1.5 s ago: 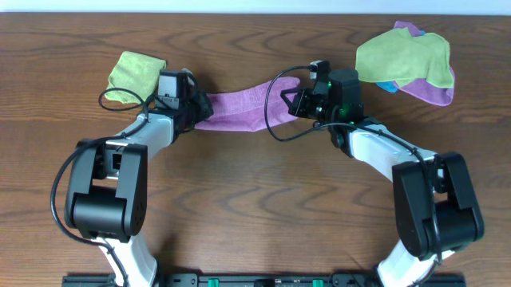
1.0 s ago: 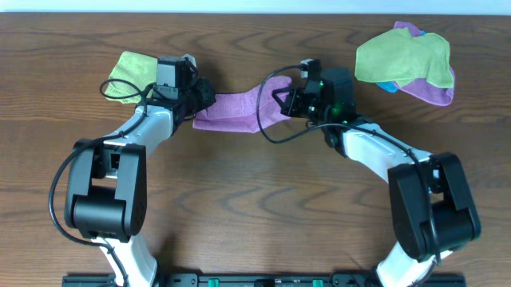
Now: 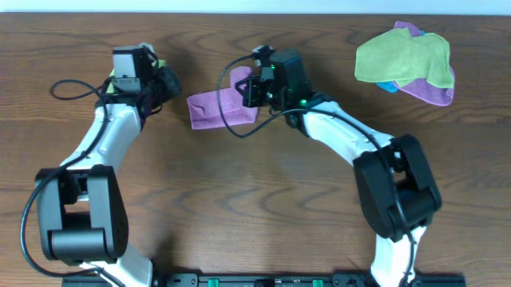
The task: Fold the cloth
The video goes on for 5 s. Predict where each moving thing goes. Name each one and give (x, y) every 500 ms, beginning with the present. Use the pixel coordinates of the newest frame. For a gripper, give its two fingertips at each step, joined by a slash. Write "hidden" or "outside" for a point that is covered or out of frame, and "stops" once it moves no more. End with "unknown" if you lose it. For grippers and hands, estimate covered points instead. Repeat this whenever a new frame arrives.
robot's left gripper: (173, 80)/(173, 80) (156, 82)/(156, 82) (153, 82)/(153, 82) (145, 80)/(146, 79) (142, 80)/(142, 80) (141, 80)/(142, 80) (141, 80)/(142, 80) (141, 80)/(142, 80) (134, 80)/(139, 76) (120, 83)/(139, 67) (117, 104)/(142, 81)
robot's right gripper: (234, 86)/(234, 86) (217, 93)/(217, 93) (210, 97)/(210, 97) (200, 102)/(209, 99) (180, 111)/(198, 104) (196, 92)/(217, 87) (204, 107)/(225, 102) (184, 132)/(204, 124) (178, 137)/(198, 127) (179, 125)/(204, 112) (238, 100)/(267, 90)

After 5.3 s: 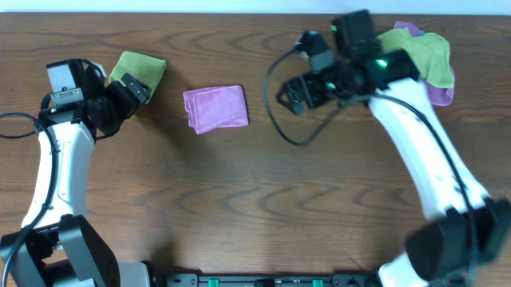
purple cloth: (216, 108) (216, 108) (216, 108) (216, 108) (221, 107) (224, 101) (213, 83) (160, 35) (151, 44) (142, 52) (139, 63)
robot's left gripper: (127, 113)/(150, 89) (137, 112)/(157, 88) (165, 132)/(183, 108) (183, 128)/(200, 106) (195, 123)/(212, 101) (209, 113)/(209, 112) (204, 79)/(204, 79) (137, 24)/(137, 24) (127, 32)/(127, 31) (129, 49)/(129, 49) (129, 75)/(129, 74)
robot's right gripper: (281, 99)/(313, 84) (315, 158)/(349, 145) (324, 185)/(359, 176) stops

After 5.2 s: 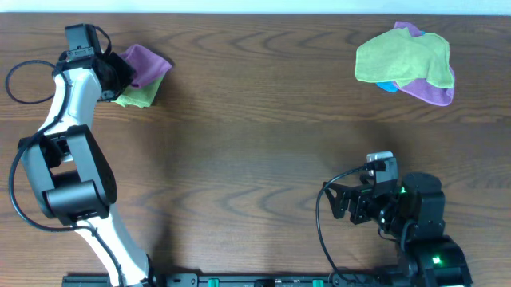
robot's left gripper: (127, 81)/(128, 79) (118, 96)/(135, 81) (91, 79)/(119, 55) (107, 65)/(122, 55) (129, 61)/(129, 61) (126, 73)/(127, 72) (119, 69)/(120, 69) (124, 52)/(127, 50) (106, 83)/(144, 66) (116, 107)/(157, 98) (115, 140)/(159, 137)

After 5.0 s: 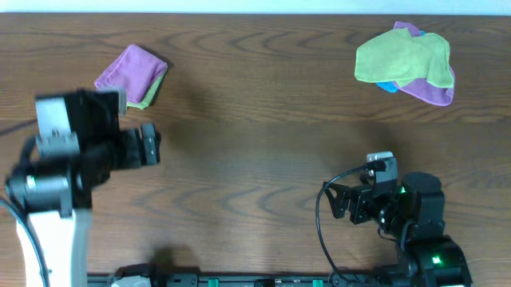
robot's left gripper: (115, 140)/(159, 137) (116, 183)/(160, 181) (119, 205)/(161, 205) (126, 207)/(167, 208) stops
robot's right gripper: (324, 184)/(358, 177) (324, 185)/(358, 177) (324, 185)/(358, 177) (324, 185)/(358, 177) (324, 185)/(358, 177) (324, 185)/(358, 177) (334, 188)/(371, 181) (344, 196)/(383, 189) (346, 198)/(386, 192) stops

